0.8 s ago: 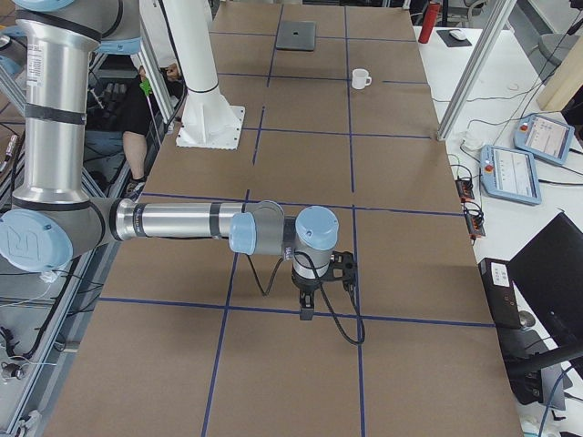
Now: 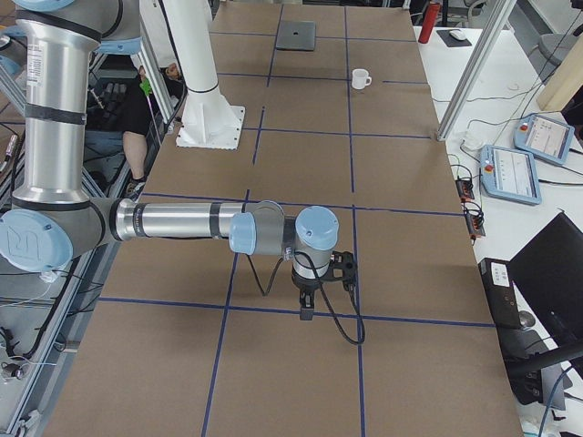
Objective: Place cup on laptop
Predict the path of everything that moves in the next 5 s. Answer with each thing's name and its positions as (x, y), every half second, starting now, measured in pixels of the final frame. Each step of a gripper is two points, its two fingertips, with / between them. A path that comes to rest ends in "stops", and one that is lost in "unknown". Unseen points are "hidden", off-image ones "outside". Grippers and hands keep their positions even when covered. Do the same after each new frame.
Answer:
white mug: (361, 79) (361, 79) (361, 79) (361, 79) (361, 79) (361, 79) (361, 74) (361, 67) (343, 47) (323, 26) (307, 11)
right gripper: outside outside outside (369, 54)/(370, 50) (368, 66)/(369, 63) (366, 83)/(367, 79) (368, 79)/(368, 76) (370, 71)/(370, 69) (351, 52)/(351, 49) (331, 31)/(331, 29) (315, 17)/(315, 15)

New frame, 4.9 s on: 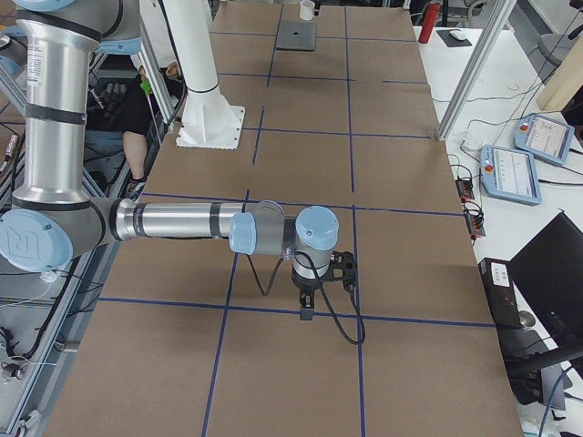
white mug: (308, 10) (303, 16) (299, 21) (299, 24) stops
right gripper: (316, 15)/(316, 14) (311, 21)/(311, 19) (308, 25)/(308, 23) (307, 27)/(307, 25) (307, 30)/(307, 27) outside outside outside outside outside outside

